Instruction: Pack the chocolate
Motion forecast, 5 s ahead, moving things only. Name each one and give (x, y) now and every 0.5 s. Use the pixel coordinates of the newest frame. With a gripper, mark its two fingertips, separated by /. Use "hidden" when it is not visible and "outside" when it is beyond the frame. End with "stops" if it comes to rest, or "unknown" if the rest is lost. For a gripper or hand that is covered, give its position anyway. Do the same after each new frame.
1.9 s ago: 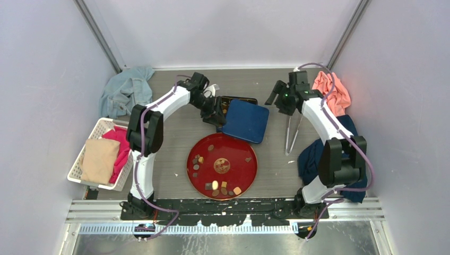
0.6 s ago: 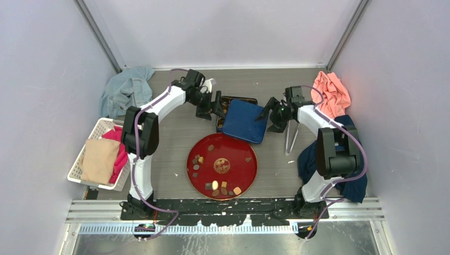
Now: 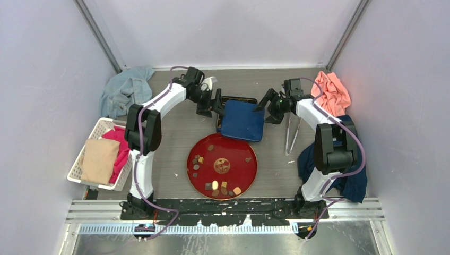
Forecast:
blue square tin lid: (243, 120) (240, 121) (238, 122) (236, 122) (236, 122) (236, 119) (236, 113) stops
robot's left gripper: (213, 117)/(225, 115) (215, 120)/(223, 118) (216, 118)/(222, 116) (215, 117)/(221, 115) (216, 117)/(221, 114) (215, 117)/(222, 114) (214, 115)/(223, 112) (214, 115)/(222, 112) (214, 115)/(222, 112) (212, 114)/(221, 111) (208, 110)/(217, 106)
robot's right gripper: (253, 111)/(264, 120) (250, 110)/(261, 119) (254, 115)/(266, 123) (251, 135)/(266, 135) (248, 146)/(263, 142) (247, 139)/(262, 136) (244, 132)/(260, 130) (244, 128)/(260, 126) (246, 123)/(262, 121) (248, 134)/(264, 135) (244, 126)/(258, 131)

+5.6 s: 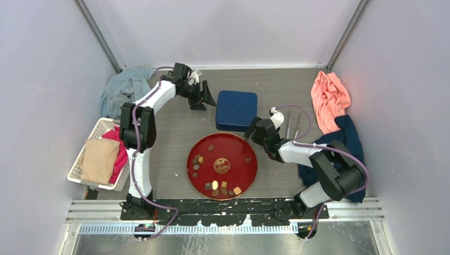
robot's left gripper: (207, 109)/(216, 105) (206, 109)/(215, 105) (206, 109)/(215, 105) (216, 91)/(223, 86) (225, 86)/(226, 86) (227, 85)/(227, 85) (223, 87)/(223, 87) (224, 86)/(224, 86) (223, 90)/(223, 90) (222, 76)/(223, 76) (223, 89)/(223, 89)
robot's right gripper: (247, 130)/(260, 136) (246, 127)/(259, 133) (247, 119)/(259, 125) (252, 85)/(252, 85) (255, 85)/(255, 85) (253, 86)/(253, 86) (254, 88)/(254, 88) (253, 86)/(253, 86) (251, 92)/(251, 92) (252, 87)/(252, 87) (255, 90)/(255, 90)

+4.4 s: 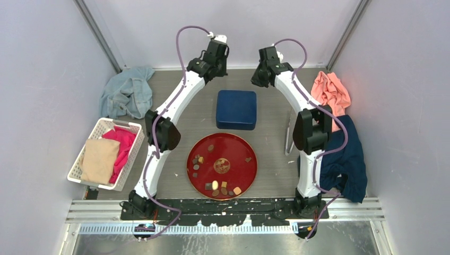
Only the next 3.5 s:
robot's left gripper: (222, 71)/(222, 71) (224, 92)/(225, 92) (219, 65)/(219, 65) (221, 96)/(221, 96) (187, 71)/(193, 71) (177, 114)/(182, 114) (166, 110)/(181, 109) (154, 94)/(179, 92)
robot's right gripper: (253, 83)/(253, 83) (253, 96)/(253, 96) (259, 94)/(259, 94) (252, 110)/(253, 111) (279, 63)/(300, 72) (295, 82)/(316, 94) (294, 80)/(313, 95) (292, 80)/(310, 95)

